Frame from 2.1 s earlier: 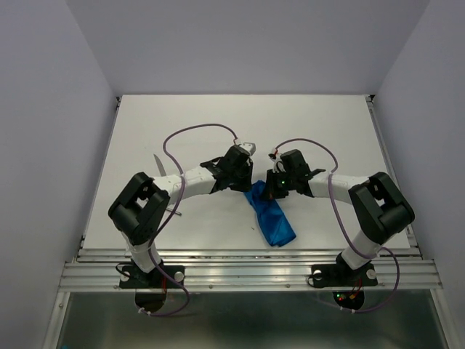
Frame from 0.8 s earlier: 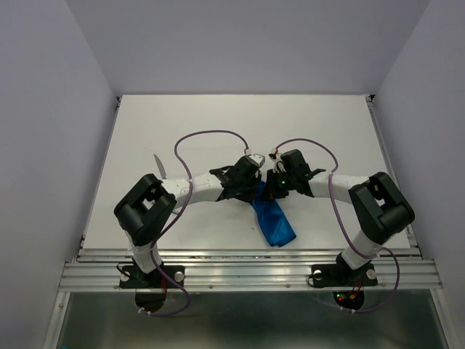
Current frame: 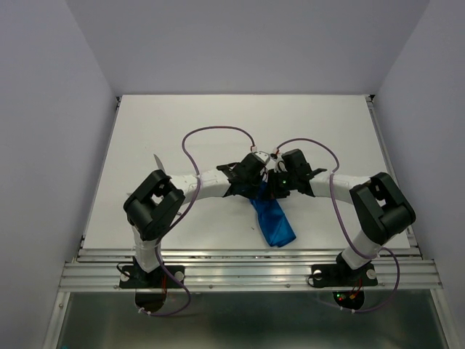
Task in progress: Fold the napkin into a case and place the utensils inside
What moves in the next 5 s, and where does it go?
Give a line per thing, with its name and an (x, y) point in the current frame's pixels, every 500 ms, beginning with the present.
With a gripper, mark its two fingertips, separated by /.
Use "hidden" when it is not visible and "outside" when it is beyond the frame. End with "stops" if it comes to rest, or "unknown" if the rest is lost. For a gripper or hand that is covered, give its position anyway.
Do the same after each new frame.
robot's left gripper: (251, 193)/(255, 194) (252, 193)/(255, 195) (252, 194)/(256, 196) (252, 194)/(256, 196) (254, 196)/(254, 196) (258, 193)/(258, 193) (261, 193)/(261, 193) (259, 194)/(259, 194) stops
robot's right gripper: (261, 198)/(261, 198) (262, 198)/(262, 198) (263, 194)/(263, 194) (263, 194)/(263, 194) (265, 193)/(265, 193) (270, 196)/(270, 196) (269, 198)/(269, 198) (263, 198)/(263, 198) (260, 195)/(262, 195) (258, 194)/(263, 194) (257, 192)/(262, 191)

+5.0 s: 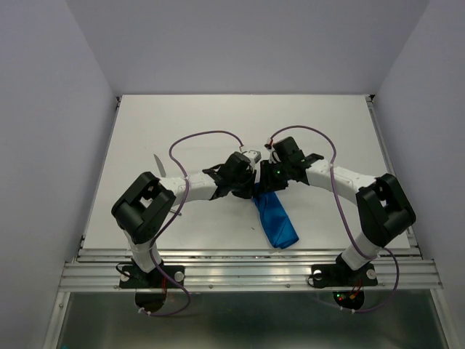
robot's right gripper: (257, 192)/(262, 191) (255, 186)/(261, 185) (254, 185)/(260, 185) (256, 184)/(256, 184) (258, 185)/(258, 185) (257, 185)/(264, 185) (257, 186)/(266, 185) (254, 189)/(262, 188) stops

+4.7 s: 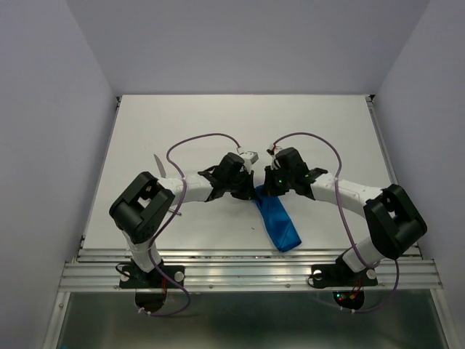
blue napkin: (277, 219) (277, 218) (276, 220) (270, 223) (266, 221) (267, 221) (270, 220) stops
robot's right gripper: (260, 193)/(260, 193) (261, 191)/(261, 191) (261, 199)/(261, 199) (259, 204)/(259, 204) (258, 200)/(258, 200) (258, 196)/(258, 196) (256, 192)/(260, 192) (256, 195)/(259, 195) (254, 196)/(254, 196) (251, 194)/(254, 195) (257, 185)/(258, 186)

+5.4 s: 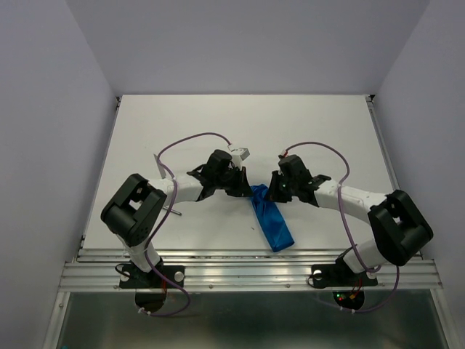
blue napkin: (272, 219) (270, 219) (268, 220) (263, 211) stops
robot's left gripper: (253, 194)/(253, 194) (253, 193)/(253, 193) (252, 192)/(252, 192) (248, 185)/(248, 185) (245, 186)/(245, 186) stops
robot's right gripper: (263, 199)/(263, 199) (257, 202)/(257, 202) (262, 204)/(271, 204) (273, 224)/(286, 224) (276, 228)/(276, 228) (277, 223)/(284, 223) (261, 201)/(268, 200) (249, 191)/(251, 191) (248, 190)/(248, 190) (244, 188)/(244, 188) (242, 187)/(246, 187)

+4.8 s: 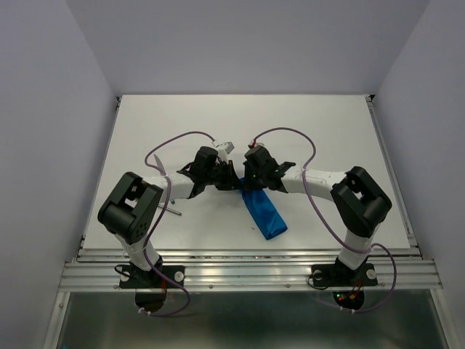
robot's right gripper: (242, 187)/(242, 187) (247, 174)/(248, 174) (248, 186)/(248, 186) (244, 186)/(244, 186) (243, 186)/(243, 186) (243, 186)/(243, 186) (243, 186)/(243, 186) (243, 185)/(243, 185) (241, 183)/(241, 183) (239, 190)/(239, 190) (240, 189)/(240, 189)

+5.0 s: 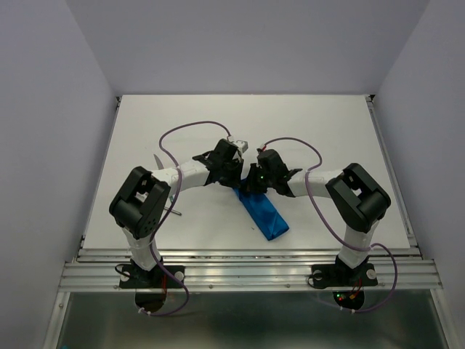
robot's left gripper: (241, 185)/(241, 185) (243, 185)/(243, 185) (245, 184)/(245, 184) (246, 184)/(246, 184) (245, 186)/(245, 186) (245, 187)/(245, 187) (245, 187)/(245, 187) (243, 187)/(243, 187) (241, 187)/(244, 188) (238, 180)/(241, 180) (230, 191)/(230, 191)

